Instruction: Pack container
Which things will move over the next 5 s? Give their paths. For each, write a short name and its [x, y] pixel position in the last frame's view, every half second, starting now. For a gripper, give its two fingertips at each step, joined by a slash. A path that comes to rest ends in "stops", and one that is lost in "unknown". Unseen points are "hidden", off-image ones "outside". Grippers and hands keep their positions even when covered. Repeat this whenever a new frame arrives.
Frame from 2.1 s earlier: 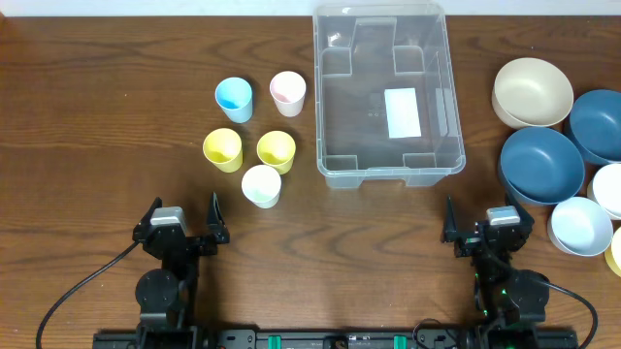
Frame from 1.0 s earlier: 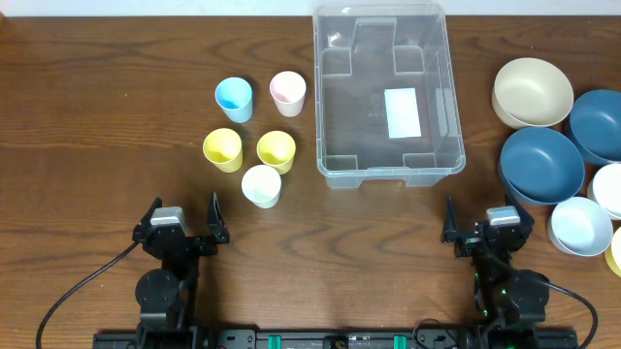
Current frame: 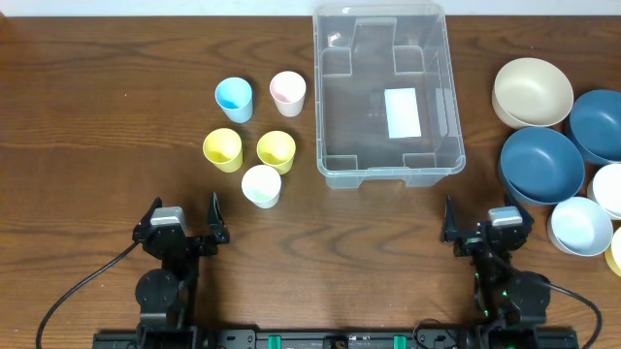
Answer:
dark blue bowl: [541, 166] [541, 166] [541, 166] [541, 166] [540, 166] [538, 165] [546, 153] [529, 112] [438, 40] [395, 49] [373, 71]
robot's right gripper: [448, 193]/[503, 187] [491, 162]/[564, 157] [519, 137]/[570, 167] [551, 169]/[569, 220] [544, 176]/[537, 223] [531, 191]/[528, 212] [531, 201]/[531, 201] [613, 105]/[613, 105] [448, 39]/[448, 39] [395, 81]/[395, 81] [384, 84]/[400, 102]

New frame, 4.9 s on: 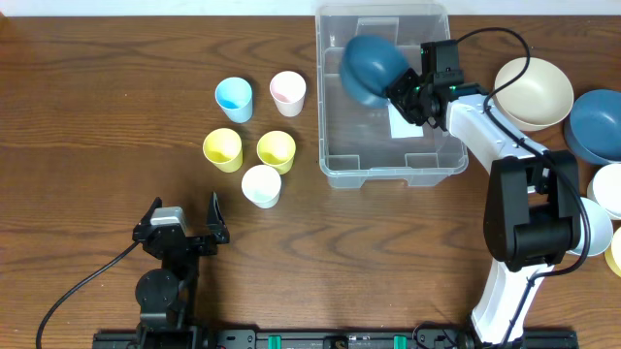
cream bowl: [533, 93] [533, 93] [533, 93] [533, 93] [535, 87] [547, 57] [466, 15] [368, 45] [369, 65] stops
robot's right gripper: [385, 89]/[397, 103] [402, 21]/[433, 51] [556, 70]/[577, 118] [529, 104]/[537, 148] [527, 126]/[529, 144] [555, 86]/[555, 86] [430, 8]/[430, 8] [397, 67]/[397, 67] [389, 51]/[415, 71] outside [593, 103]/[617, 146]

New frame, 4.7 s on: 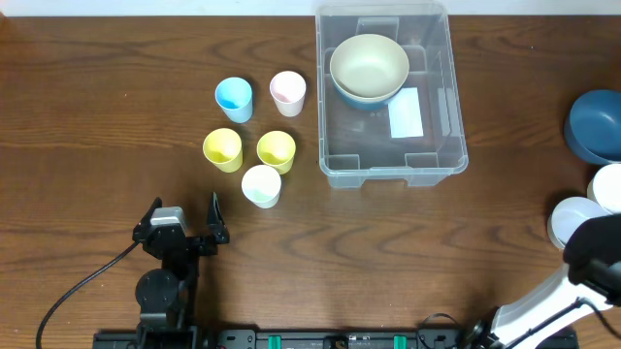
dark blue bowl: [604, 127] [604, 127] [604, 127] [605, 130] [607, 137] [589, 91] [494, 22] [386, 40] [370, 64] stops
small white bowl: [616, 191] [616, 191] [616, 191] hidden hidden hidden [619, 215] [619, 215] [619, 215] hidden hidden
small yellow bowl: hidden hidden hidden [619, 259] [619, 267] [619, 274] stops
robot's right gripper: outside [585, 104]/outside [555, 126]/[605, 137] [558, 145]/[596, 150] [578, 143]/[580, 143] [584, 93]/[584, 93] [403, 5]/[403, 5] [346, 62]/[353, 58] [362, 47]/[409, 33] [538, 68]/[594, 97] [553, 151]/[582, 192]

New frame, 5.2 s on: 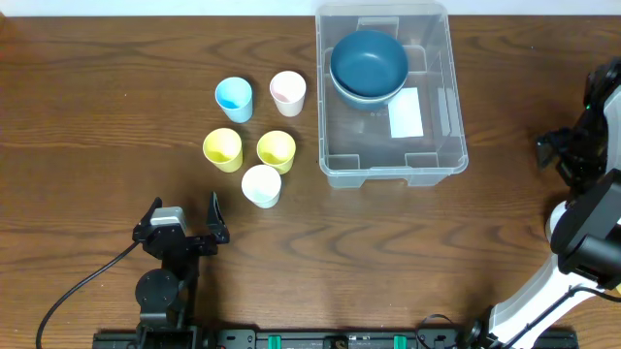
small pale grey-blue bowl: [578, 229] [578, 229] [578, 229] [576, 203] [585, 135] [510, 120] [435, 104] [408, 123] [408, 134] stops
robot's right gripper: [545, 168]/[572, 207] [559, 173]/[587, 212] [545, 188]/[571, 222] [560, 195]/[560, 195] [591, 44]/[591, 44] [404, 56]/[404, 56] [393, 95]/[393, 95] [384, 105]/[401, 106] [451, 66]/[488, 76] [611, 141]/outside outside

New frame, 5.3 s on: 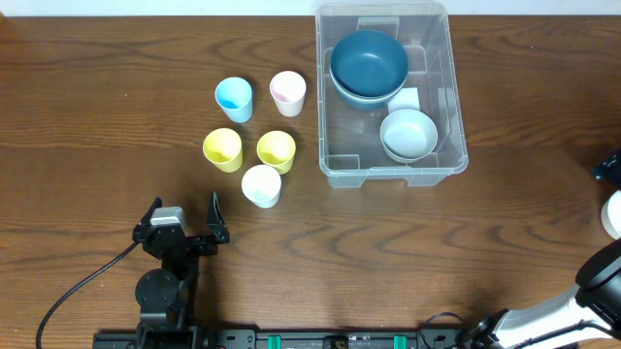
small white bowl: [619, 215] [619, 215] [619, 211] [619, 207] [511, 113] [431, 76] [414, 115] [408, 129] stops
robot's right gripper: [607, 179]/outside [588, 196]/outside [601, 207]/[617, 220] [619, 182]/[619, 182] [506, 35]/[506, 35] [394, 80]/[394, 80] [386, 109]/[392, 108] [383, 118]/[393, 117] [382, 107]/[387, 107] [397, 102]/[402, 101] [399, 106]/[404, 106]

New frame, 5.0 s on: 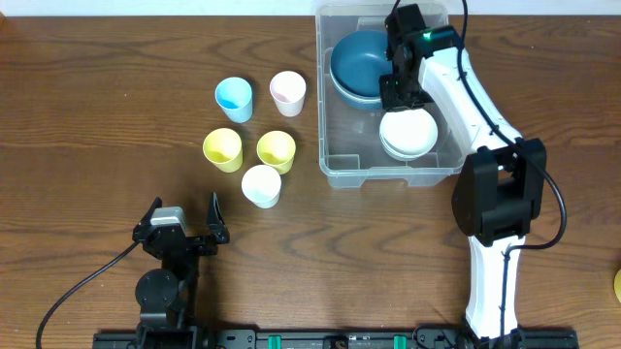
robot's right gripper: [399, 106]/[404, 106] [409, 97]/[427, 96] [563, 101]/[596, 122] [603, 189]/outside [581, 227]/[597, 284] outside outside outside outside outside outside

